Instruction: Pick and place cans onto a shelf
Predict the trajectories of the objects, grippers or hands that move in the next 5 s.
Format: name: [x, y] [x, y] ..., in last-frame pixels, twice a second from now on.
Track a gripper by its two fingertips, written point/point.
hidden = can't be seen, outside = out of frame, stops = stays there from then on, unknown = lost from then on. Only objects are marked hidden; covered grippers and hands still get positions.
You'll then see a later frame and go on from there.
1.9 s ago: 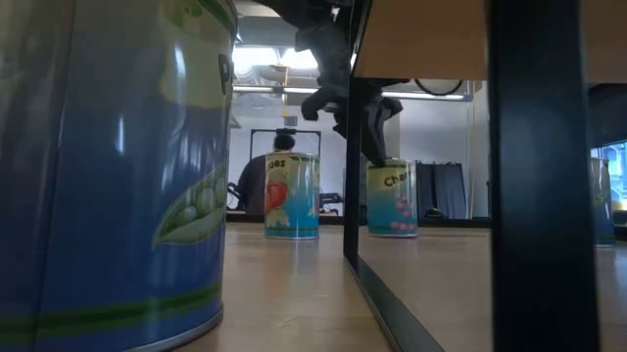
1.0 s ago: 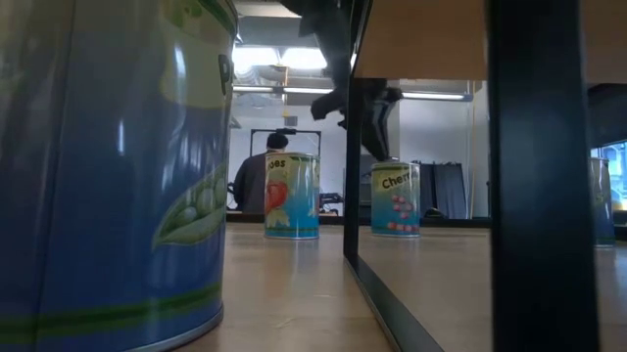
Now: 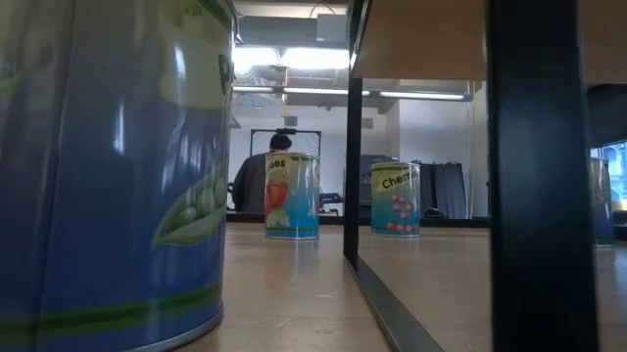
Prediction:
blue cherries can: [396, 199] [396, 199] [396, 199] [396, 199] [396, 199] [396, 199] [396, 199] [398, 199] [389, 175] [380, 150] [377, 103]
black robot gripper: outside outside [398, 113]/[403, 110] [387, 146]/[391, 143] [381, 150]/[385, 148] [380, 151]/[384, 150] [385, 156]/[390, 155] [399, 169]/[404, 167] [388, 145]/[393, 143] [378, 122]/[383, 118] [373, 73]/[378, 70]

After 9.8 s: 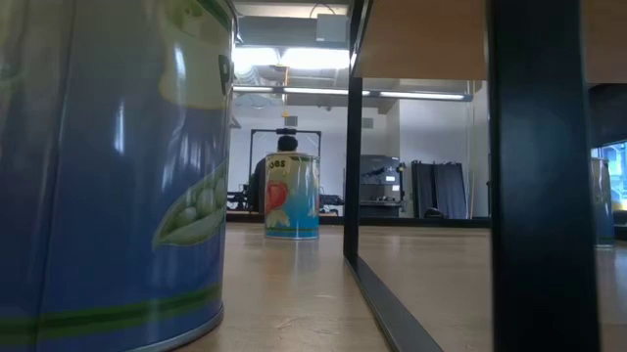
blue tomatoes can: [292, 196] [292, 196] [292, 196] [292, 196] [292, 196] [292, 196] [297, 196] [309, 197] [330, 148] hidden hidden
black robot gripper: outside outside outside [266, 41]/[272, 37] [275, 89]/[282, 86] [284, 131]/[291, 129] [294, 148]/[301, 145] [303, 160]/[310, 155] [320, 112]/[325, 107] outside outside

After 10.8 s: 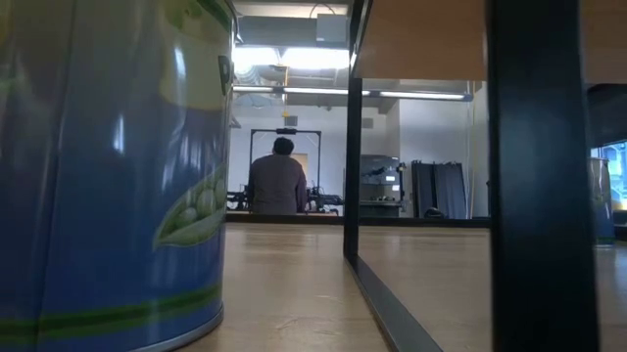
red-orange can: hidden hidden hidden hidden hidden hidden hidden [234, 92] [283, 25] hidden hidden
black robot gripper: outside outside outside outside outside outside [194, 154]/[200, 152] [223, 71]/[229, 67] outside outside outside

